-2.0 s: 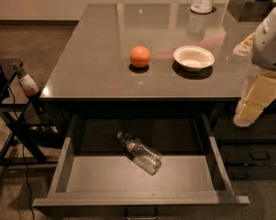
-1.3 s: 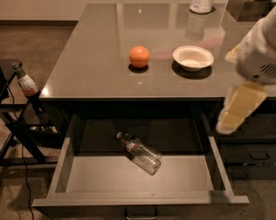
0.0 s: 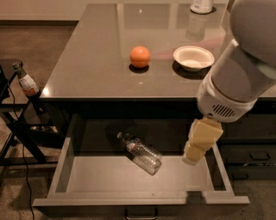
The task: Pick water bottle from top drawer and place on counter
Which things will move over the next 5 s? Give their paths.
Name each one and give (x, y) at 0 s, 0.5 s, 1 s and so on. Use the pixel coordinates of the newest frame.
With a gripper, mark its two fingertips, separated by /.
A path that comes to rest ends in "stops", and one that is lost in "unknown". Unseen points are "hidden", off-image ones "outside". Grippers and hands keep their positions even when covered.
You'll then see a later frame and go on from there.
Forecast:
robot gripper with yellow fingers: (188, 162)/(211, 95) (169, 180)/(193, 117) (158, 186)/(181, 128) (151, 186)/(172, 132) (141, 182)/(162, 132) (133, 176)/(154, 130) (129, 175)/(152, 132) (126, 175)/(150, 136) (125, 175)/(149, 138) (128, 174)/(147, 141) (134, 167)/(143, 150)

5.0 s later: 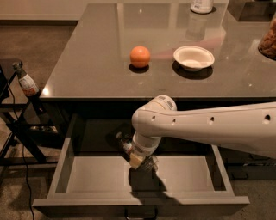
clear plastic water bottle: (138, 154) (137, 154) (137, 154) (138, 154) (139, 155) (141, 153) (141, 151) (137, 138) (134, 125) (127, 109) (113, 86)
robot gripper with yellow fingers: (134, 167)/(143, 150) (135, 166)/(142, 151) (135, 166)/(142, 151) (136, 167)/(144, 152) (138, 168)/(145, 153) (140, 168)/(148, 152) (140, 166)/(147, 150) (137, 154)/(144, 137) (134, 142)/(141, 125) (128, 126)/(135, 108) (114, 103)/(122, 85)

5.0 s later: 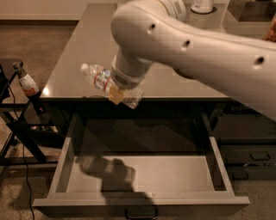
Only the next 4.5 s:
clear plastic water bottle: (113, 86) (111, 80) (104, 71) (94, 61) (84, 57) (75, 52) (79, 55) (89, 64) (92, 67) (93, 67)
robot gripper with yellow fingers: (114, 103)/(122, 85) (113, 98)/(120, 79) (105, 87)/(113, 70) (95, 76)/(103, 59) (86, 70)/(94, 54) (76, 65)/(85, 49) (79, 67)/(88, 51) (89, 76)/(97, 60) (92, 79)/(100, 63) (92, 79)/(100, 63)

